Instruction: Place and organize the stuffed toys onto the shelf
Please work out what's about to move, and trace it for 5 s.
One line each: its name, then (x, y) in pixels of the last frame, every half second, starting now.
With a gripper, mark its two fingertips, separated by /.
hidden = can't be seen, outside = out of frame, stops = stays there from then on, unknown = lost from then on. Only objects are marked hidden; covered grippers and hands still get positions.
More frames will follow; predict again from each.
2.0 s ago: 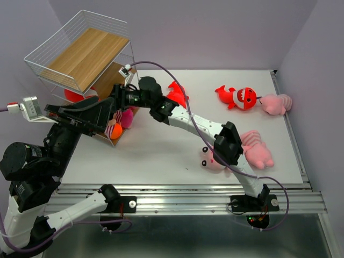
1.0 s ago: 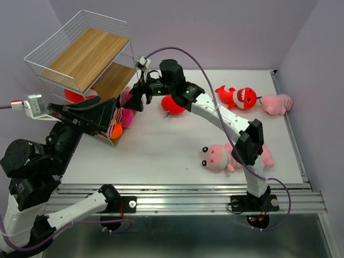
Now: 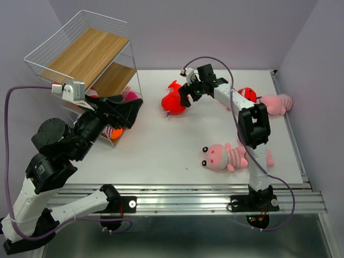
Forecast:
red shark plush: (174, 100) (172, 98) (171, 95) (171, 95) (176, 94) (196, 101) (205, 127) (208, 138) (206, 138) (197, 132) (188, 126)
robot's left gripper: (125, 95)/(144, 99) (133, 94)/(152, 98) (134, 98)/(153, 103) (137, 99)/(156, 104) (146, 102)/(165, 106) (162, 105)/(179, 112) (178, 120)/(188, 140) (193, 131)/(200, 153) (199, 130)/(206, 149) (202, 140)/(203, 140) (184, 132)/(184, 133)
robot's right gripper: (181, 105)/(190, 95) (176, 104)/(180, 100) (171, 103)/(180, 94) (157, 94)/(168, 85) (172, 92)/(172, 92) (192, 89)/(193, 89) (204, 127)/(204, 127) (205, 136)/(205, 136) (203, 137)/(203, 136) (204, 140)/(201, 133) (210, 133)/(213, 111)

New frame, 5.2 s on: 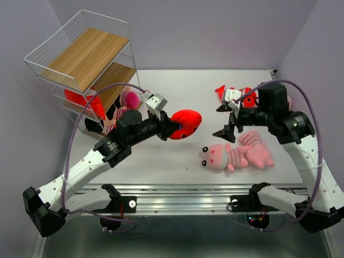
red shark plush: (185, 124) (190, 105) (188, 102) (187, 108) (188, 116) (188, 120) (188, 122) (191, 123) (196, 121) (195, 118) (187, 112)
robot's left gripper: (180, 124)/(181, 124) (185, 102)/(185, 102) (183, 102)/(183, 101) (178, 105)/(180, 98) (159, 101)/(173, 99) (172, 110)/(186, 119) (184, 118)/(184, 118) (179, 117)/(179, 117) (184, 113)/(184, 113) (185, 112)/(185, 112) (172, 104)/(186, 96)
robot's right gripper: (212, 134)/(216, 111) (209, 136)/(213, 114) (194, 119)/(196, 108) (195, 121)/(195, 120) (196, 129)/(196, 128) (198, 132)/(198, 131) (198, 135)/(198, 135) (207, 124)/(213, 102) (212, 138)/(218, 118) (213, 128)/(214, 125) (212, 126)/(212, 125)

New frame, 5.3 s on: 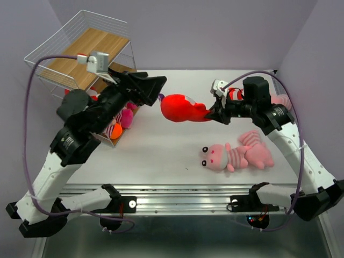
red shark plush: (183, 109) (154, 85) (131, 80) (121, 79) (114, 81) (107, 84) (103, 86) stops
robot's left gripper: (148, 73)/(166, 77) (107, 68)/(131, 82) (106, 75)/(130, 89) (107, 79)/(129, 93) (106, 83)/(128, 96) (106, 88)/(126, 100) (105, 88)/(126, 99) (107, 89)/(127, 100) (106, 90)/(125, 101) (108, 90)/(127, 101) (104, 91)/(123, 99)
robot's right gripper: (204, 115)/(204, 114) (170, 91)/(171, 91) (150, 90)/(151, 89) (132, 93)/(133, 92) (121, 91)/(121, 90) (114, 92)/(115, 92) (110, 93)/(111, 92) (106, 96)/(112, 91) (105, 99)/(116, 90) (104, 94)/(119, 80) (122, 110)/(131, 89)

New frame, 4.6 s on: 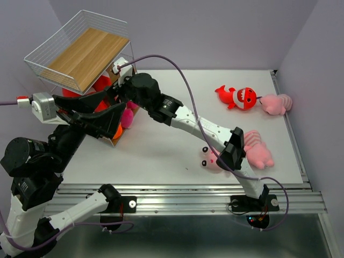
red shark plush: (238, 98) (238, 98) (238, 98) (238, 98) (235, 100) (227, 116) (213, 141) (212, 146) (207, 148) (193, 144) (199, 131)
robot's left gripper: (108, 90)/(127, 101) (102, 90)/(122, 98) (115, 86)/(136, 91) (145, 89)/(164, 98) (150, 93)/(168, 102) (164, 92)/(182, 96) (192, 108)/(208, 112) (206, 126)/(220, 132) (215, 133)/(215, 133) (197, 131)/(197, 131) (195, 114)/(195, 114)
robot's right gripper: (104, 93)/(119, 79) (134, 109)/(141, 88) (226, 90)/(241, 82) (240, 95)/(255, 90) (243, 96)/(244, 96) (236, 107)/(236, 106) (217, 134)/(217, 133) (218, 137)/(218, 136) (217, 139)/(217, 138) (218, 141)/(219, 127) (212, 136)/(215, 127)

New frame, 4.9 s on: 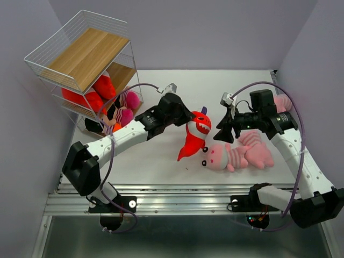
red shark plush: (196, 133) (206, 123) (206, 116) (203, 115) (201, 113) (200, 111) (188, 97) (164, 78) (145, 66) (134, 66) (128, 66)
robot's left gripper: (194, 117)/(194, 117) (198, 113)/(198, 113) (195, 107)/(195, 107) (193, 107)/(193, 107) (193, 109)/(194, 106) (179, 112)/(191, 99) (159, 97)/(177, 101) (128, 77)/(147, 88) (119, 79)/(139, 90) (96, 87)/(115, 97) (92, 92)/(112, 100)
robot's right gripper: (213, 137)/(216, 127) (204, 130)/(213, 121) (198, 133)/(212, 123) (208, 130)/(223, 119) (216, 125)/(217, 125) (217, 120)/(219, 120) (204, 108)/(205, 107) (175, 85)/(176, 84) (157, 77)/(157, 76) (150, 78)/(151, 78) (139, 77)/(140, 76)

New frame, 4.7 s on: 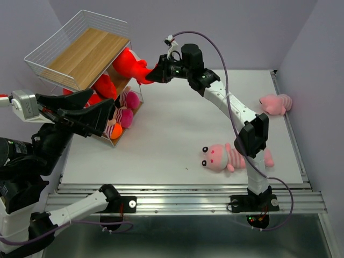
red shark plush: (130, 66) (127, 66) (123, 66) (120, 67) stops
pink striped frog plush: (225, 157) (225, 157) (225, 157) (225, 157) (225, 157) (225, 157) (225, 157) (225, 157) (225, 156) (224, 155) (218, 150)
robot's left gripper: (95, 88)/(115, 97) (94, 94)/(114, 102) (96, 96)/(116, 103) (86, 101)/(105, 109) (88, 105)/(106, 113) (90, 108)/(107, 116) (91, 108)/(107, 116) (88, 108)/(104, 116) (161, 113)/(175, 123) (185, 151)/(199, 160) (179, 158)/(192, 164)
robot's right gripper: (146, 77)/(146, 77) (139, 78)/(139, 77) (138, 77)/(139, 77) (131, 74)/(132, 74) (127, 74)/(128, 74) (124, 72)/(127, 71) (121, 73)/(132, 69) (140, 73)/(147, 61) (211, 136)/(215, 119) (228, 169)/(231, 152) (226, 156)/(226, 154)

